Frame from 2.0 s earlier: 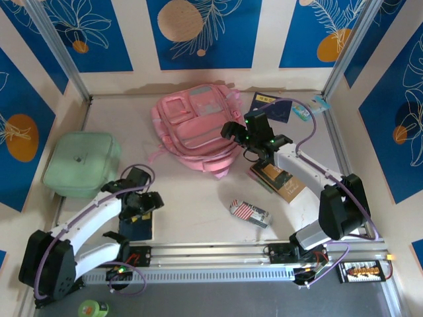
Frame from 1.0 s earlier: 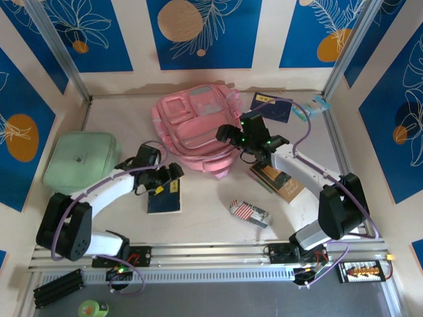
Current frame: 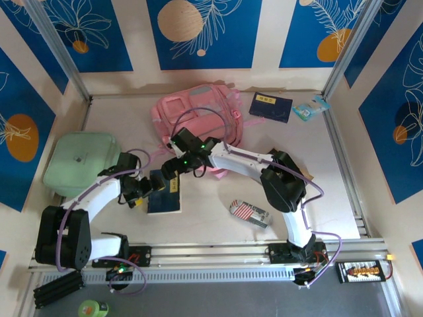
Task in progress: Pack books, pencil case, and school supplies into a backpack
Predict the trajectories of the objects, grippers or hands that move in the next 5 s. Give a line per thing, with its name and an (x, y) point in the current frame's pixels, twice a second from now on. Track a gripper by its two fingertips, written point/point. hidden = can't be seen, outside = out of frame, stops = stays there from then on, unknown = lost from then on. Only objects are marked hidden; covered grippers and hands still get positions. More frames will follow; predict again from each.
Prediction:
dark blue notebook with yellow label: (165, 190) (165, 190) (165, 190) (165, 190) (170, 189) (174, 188) (176, 187) (177, 187) (178, 186) (177, 183) (173, 179)
left gripper: (164, 188)/(143, 203) (164, 190)/(148, 201) (165, 193)/(153, 202) (163, 190)/(148, 200) (167, 189)/(154, 198) (170, 187)/(159, 197) (171, 186)/(160, 197) (170, 185)/(160, 195) (171, 183)/(162, 192) (170, 180)/(163, 188) (167, 177)/(163, 182)
right gripper: (165, 174)/(169, 178) (167, 177)/(171, 180) (171, 182)/(174, 184) (174, 184)/(177, 186) (179, 182)/(182, 184) (182, 179)/(185, 181) (184, 178)/(187, 180) (184, 177)/(187, 179) (185, 175)/(188, 177) stops

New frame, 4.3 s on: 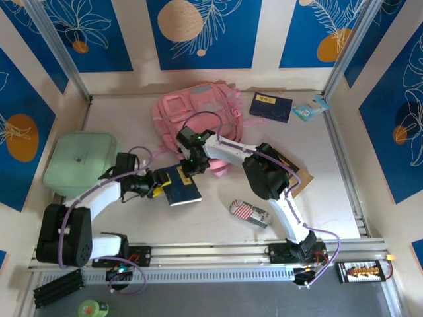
dark blue notebook with yellow label: (178, 185) (175, 180) (171, 176) (172, 146) (181, 107) (192, 101) (200, 103) (235, 106) (245, 113) (254, 120) (260, 127)
left gripper: (171, 182)/(163, 190) (168, 178)/(163, 184) (165, 175)/(163, 178) (165, 148)/(164, 151) (174, 111)/(171, 119) (185, 106)/(183, 117) (191, 109)/(188, 120) (210, 122)/(207, 128) (212, 135)/(208, 139) (212, 142)/(209, 144) (207, 122)/(204, 125)
right gripper: (186, 174)/(189, 176) (185, 173)/(188, 176) (183, 172)/(187, 176) (195, 141)/(200, 149) (209, 124)/(218, 137) (200, 115)/(205, 129) (206, 114)/(212, 123) (237, 117)/(240, 122) (245, 124)/(249, 128) (253, 130)/(257, 134) (258, 135)/(262, 139)

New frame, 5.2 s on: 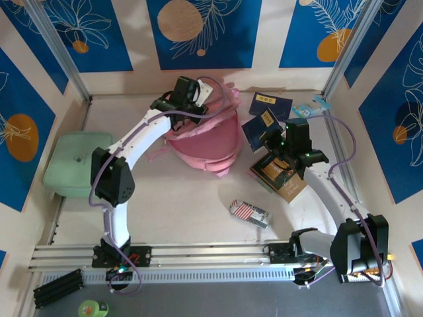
dark blue notebook with yellow label: (262, 130) (230, 124) (207, 120) hidden hidden hidden hidden hidden hidden hidden hidden
pink backpack: (202, 126) (202, 126) (201, 126) (197, 128) (188, 130) (184, 131) stops
brown and black book: (282, 175) (282, 175) (282, 175) (282, 175) (282, 175) (276, 168) (270, 161) (267, 157) stops
left gripper: (205, 114)/(202, 117) (203, 109)/(200, 113) (200, 106)/(196, 111) (193, 112)/(190, 117) (191, 126)/(188, 132) (197, 135)/(194, 141) (217, 138)/(213, 144) (245, 141)/(240, 148) (255, 146)/(249, 153) stops
right gripper: (260, 137)/(264, 141) (232, 130)/(235, 134) (212, 127)/(215, 132) (219, 132)/(227, 140) (245, 148)/(254, 157) (252, 151)/(260, 162) (255, 146)/(265, 158) (267, 143)/(276, 154) (271, 145)/(280, 153) (271, 147)/(282, 154) (273, 147)/(284, 155)

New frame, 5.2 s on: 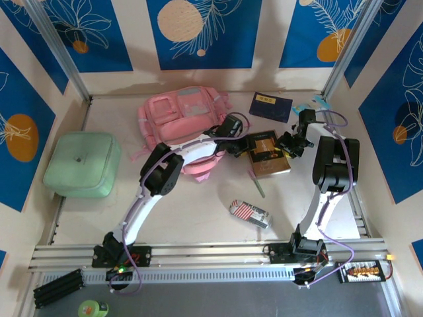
brown and black book: (268, 154) (269, 152) (270, 150) (269, 148) (259, 140) (217, 102) (202, 102) (201, 107) (220, 117) (236, 128) (246, 126)
left gripper: (255, 143)/(249, 151) (257, 141)/(251, 148) (260, 141)/(255, 148) (268, 148)/(263, 152) (260, 145)/(257, 148) (217, 109)/(214, 115) (203, 110)/(198, 119) (197, 115)/(192, 126) (192, 131)/(187, 138) (195, 146)/(191, 150) (194, 144)/(190, 147)
right gripper: (274, 147)/(284, 155) (275, 148)/(285, 155) (276, 148)/(286, 155) (273, 147)/(282, 154) (269, 143)/(278, 150) (249, 122)/(256, 135) (215, 114)/(219, 128) (210, 113)/(215, 122) (227, 122)/(231, 127) (241, 132)/(244, 137) (252, 132)/(255, 137)

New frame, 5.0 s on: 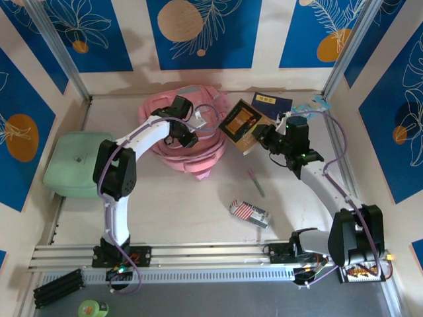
brown and black book: (246, 126) (256, 139) (230, 129) (204, 119) (197, 118) (187, 117) (183, 119) hidden hidden hidden hidden
dark blue notebook with yellow label: (271, 107) (271, 107) (271, 107) (271, 107) (271, 107) (271, 107) (271, 107) (271, 107) (271, 107) (271, 110) (272, 128)
left gripper: (194, 144)/(190, 147) (193, 120)/(190, 123) (193, 113)/(189, 117) (192, 106)/(189, 110) (192, 105)/(189, 110) (190, 104)/(186, 109) (187, 107)/(184, 112) (188, 116)/(185, 121) (189, 125)/(186, 131) (193, 132)/(190, 138) (207, 132)/(204, 138)
right gripper: (252, 132)/(255, 137) (259, 143)/(262, 148) (235, 133)/(238, 138) (211, 124)/(214, 128) (204, 121)/(207, 126) (197, 124)/(202, 131) (200, 125)/(210, 139) (224, 117)/(235, 131) (248, 108)/(259, 123) (267, 106)/(278, 122) (261, 129)/(273, 148)

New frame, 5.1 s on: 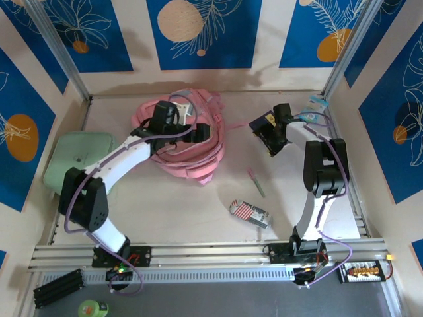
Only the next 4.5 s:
dark blue notebook with yellow label: (272, 131) (272, 131) (270, 139) (268, 147) (266, 153) (267, 153) (268, 153) (267, 152) (267, 149) (268, 146)
left gripper: (210, 131)/(207, 137) (235, 133)/(232, 139) (242, 139)/(238, 145) (249, 145)/(245, 150) (255, 150)/(250, 156) (256, 153)/(251, 158) (256, 156)/(252, 160) (255, 156)/(251, 160) (256, 154)/(253, 158) (258, 152)/(255, 155)
right gripper: (260, 134)/(272, 154) (272, 108)/(287, 124) (271, 121)/(284, 136) (269, 133)/(281, 148) (268, 145)/(279, 159) (269, 150)/(280, 163) (270, 154)/(281, 164) (270, 148)/(277, 154) (273, 144)/(277, 149) (276, 142)/(279, 147)

